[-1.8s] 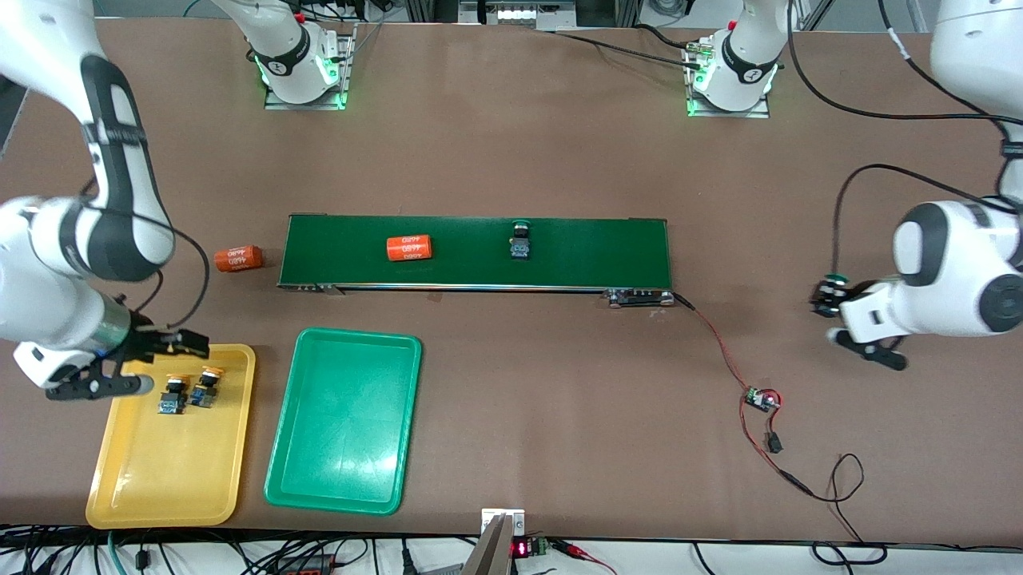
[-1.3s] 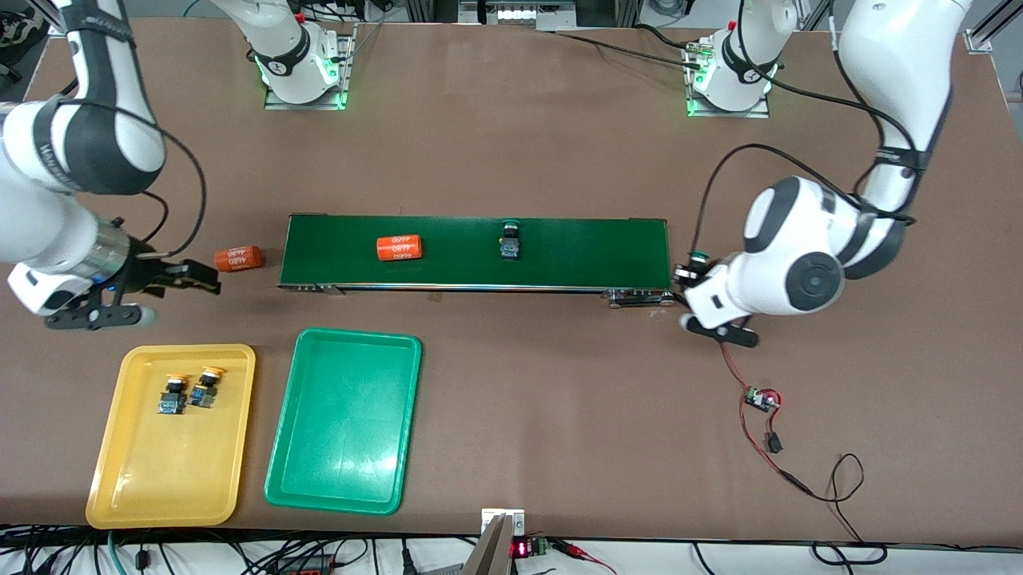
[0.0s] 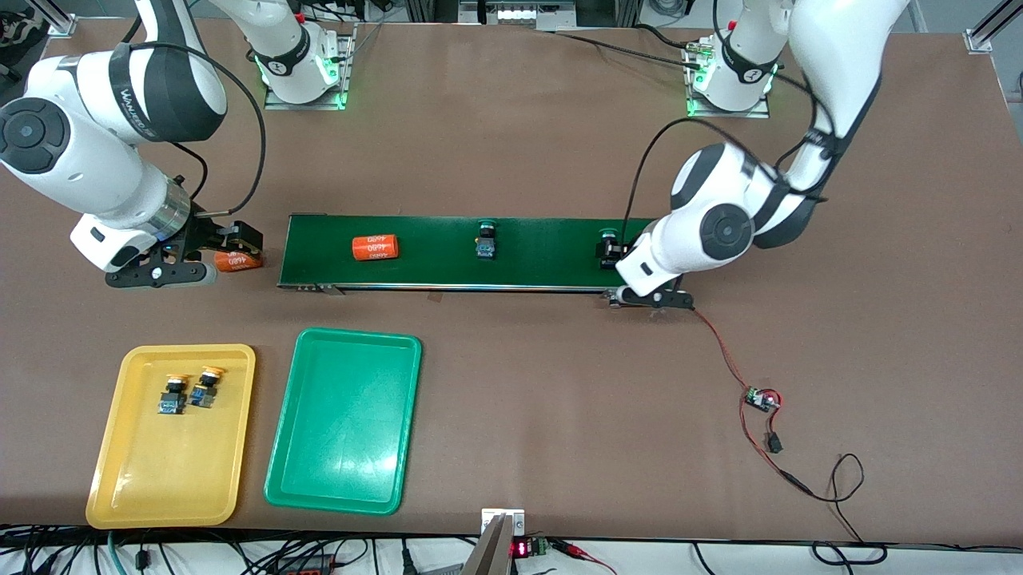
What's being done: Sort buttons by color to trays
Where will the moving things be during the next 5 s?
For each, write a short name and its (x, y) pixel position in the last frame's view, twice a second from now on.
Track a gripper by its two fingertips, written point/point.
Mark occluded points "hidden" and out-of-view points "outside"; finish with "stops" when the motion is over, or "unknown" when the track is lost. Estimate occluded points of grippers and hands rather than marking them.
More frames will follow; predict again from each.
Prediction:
green push button: (486, 241) (476, 241) (468, 241) (458, 241) (449, 241) (441, 241) (433, 241) (428, 240) (424, 239) (420, 238) (412, 244)
green push button: (609, 248) (599, 248) (591, 248) (582, 248) (573, 248) (564, 248) (556, 248) (547, 248) (538, 248) (528, 248) (520, 248)
orange cylinder: (374, 248) (366, 248) (358, 248) (348, 248) (338, 248) (331, 248) hidden hidden (299, 246) (293, 246) (284, 246)
robot's left gripper: (606, 255)/(644, 259) (710, 245)/(760, 244) (815, 210)/(876, 215) (850, 173)/(918, 179) (895, 172)/(966, 180) (871, 199)/(940, 209) (865, 216)/(932, 224) stops
robot's right gripper: (200, 260)/(254, 256) (237, 247)/(290, 244) (294, 245)/(345, 244) (322, 250)/(371, 251) (341, 250)/(388, 253) (345, 254)/(392, 256) (352, 256)/(398, 258) (371, 248)/(416, 249) (379, 249)/(423, 249) (382, 253)/(422, 254) (387, 259)/(405, 259)

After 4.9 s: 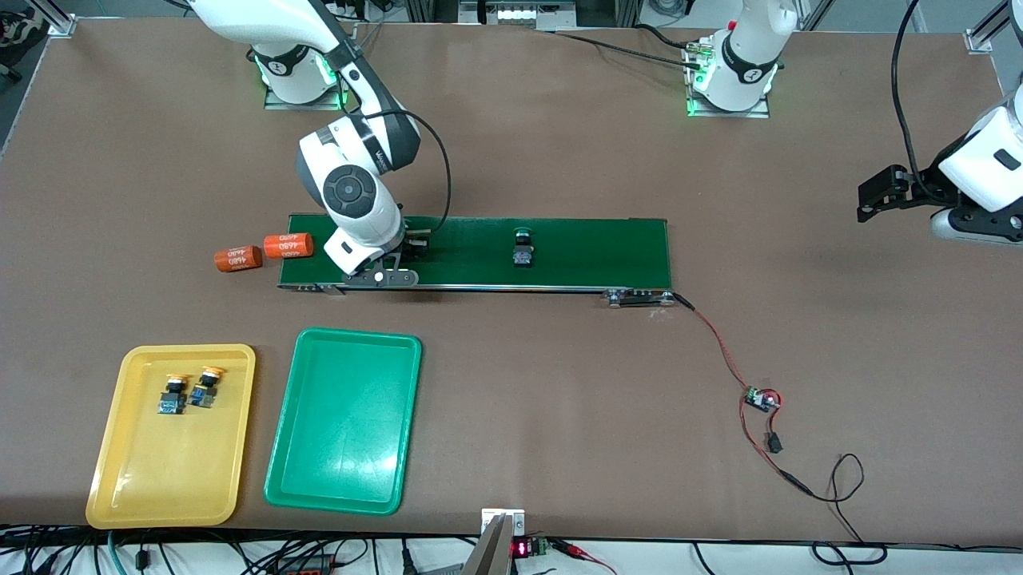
green push button: (416, 241) (403, 251) (334, 292) (294, 351) (301, 404) (311, 431) (322, 458) stops
green push button: (523, 248) (513, 248) (504, 248) (494, 248) (485, 248) (475, 248) (466, 248) (456, 248) (447, 248) (438, 248) (428, 248)
orange cylinder: (288, 246) (275, 247) (269, 272) (269, 300) (272, 316) (274, 320) stops
robot's right gripper: (386, 257)/(410, 258) (379, 263)/(397, 264) (315, 301)/(335, 301) (271, 380)/(292, 380) (286, 430)/(306, 430) (288, 443)/(320, 442) (296, 422)/(343, 421) (338, 325)/(383, 327) (337, 261)/(383, 261) (358, 234)/(402, 236) (373, 226)/(415, 228)

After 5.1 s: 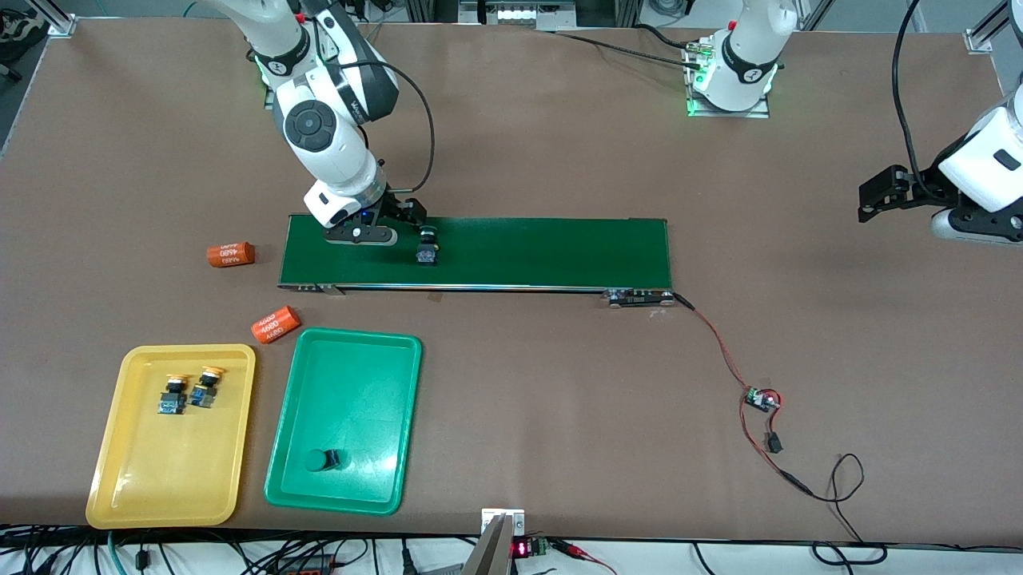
green push button: (427, 248) (418, 248) (409, 248) (400, 246) (393, 243) (380, 261) (356, 318) (342, 368) (347, 397) (358, 412) (358, 412)
robot's right gripper: (373, 226)/(415, 228) (375, 229)/(416, 231) (371, 234)/(413, 233) (373, 239)/(415, 239) (368, 256)/(396, 255) (367, 268)/(387, 266) (327, 320)/(351, 318) (329, 391)/(351, 388) (333, 411)/(355, 407) (333, 416)/(366, 411) (299, 396)/(347, 390)

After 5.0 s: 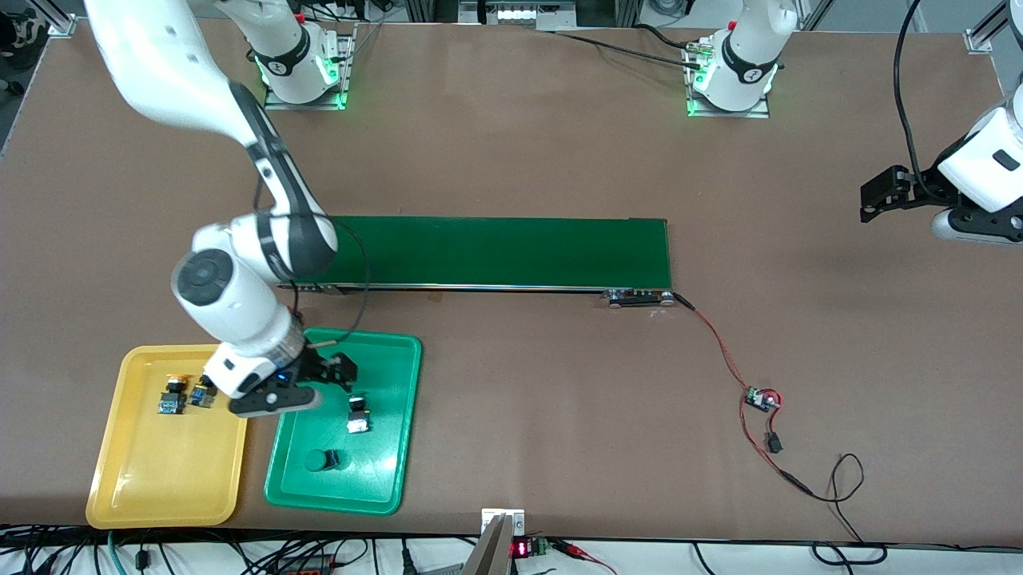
robot's right gripper: (297, 395)/(346, 389) (184, 319)/(243, 319) (77, 214)/(144, 214) (76, 188)/(142, 189) (59, 192)/(127, 194) (64, 186)/(132, 188) (59, 182)/(126, 185) (70, 183)/(134, 185) (82, 188)/(144, 188) (83, 190)/(145, 189) (90, 191)/(152, 189)

